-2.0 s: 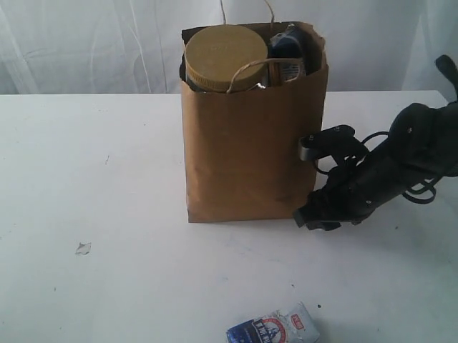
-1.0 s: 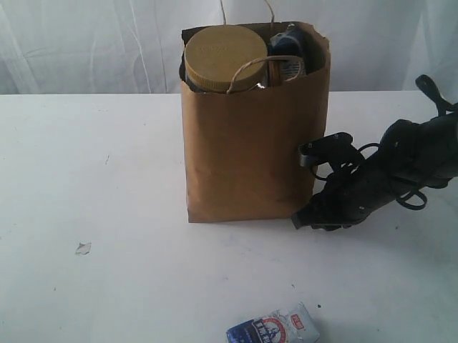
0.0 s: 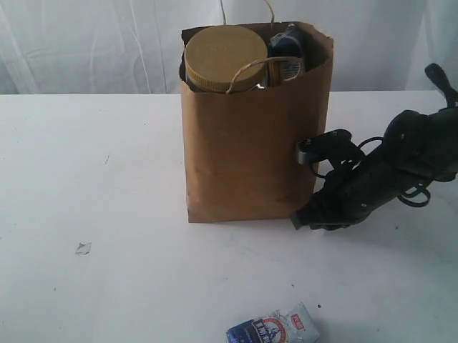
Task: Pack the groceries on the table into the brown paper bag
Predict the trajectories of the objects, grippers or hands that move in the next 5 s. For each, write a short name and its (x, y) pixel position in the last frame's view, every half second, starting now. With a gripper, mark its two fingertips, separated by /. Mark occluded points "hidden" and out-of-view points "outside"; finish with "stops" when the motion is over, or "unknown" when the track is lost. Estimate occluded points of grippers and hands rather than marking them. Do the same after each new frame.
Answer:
small white piece: hidden (319, 233) (323, 257) (337, 258) (285, 73) hidden (278, 26) hidden hidden hidden hidden
robot's right gripper: (310, 224)/(323, 219) (309, 227)/(325, 220) (312, 255)/(320, 252) (329, 265)/(337, 262) (285, 67)/(294, 69) outside (254, 31)/(267, 35) (269, 12)/(285, 12) (400, 5)/(401, 4) outside (405, 159)/(405, 159)

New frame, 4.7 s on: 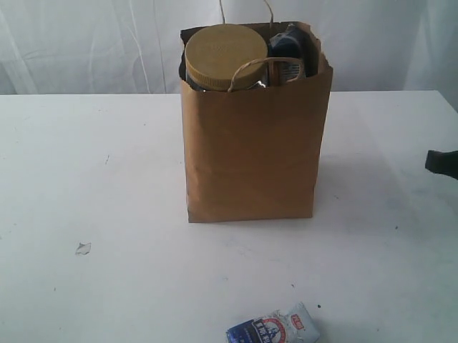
blue and white packet: (273, 329) (273, 329) (273, 329) (273, 329) (273, 329) (273, 329) (273, 329) (271, 327) (247, 301) (163, 183) hidden
robot's right gripper: outside (388, 166)/(388, 166) (444, 199)/(444, 199) (383, 272)/(383, 272) outside/(297, 334) outside/(232, 297) outside/(231, 317) outside/(239, 326) (231, 340)/(227, 296) (115, 202)/(140, 162) outside

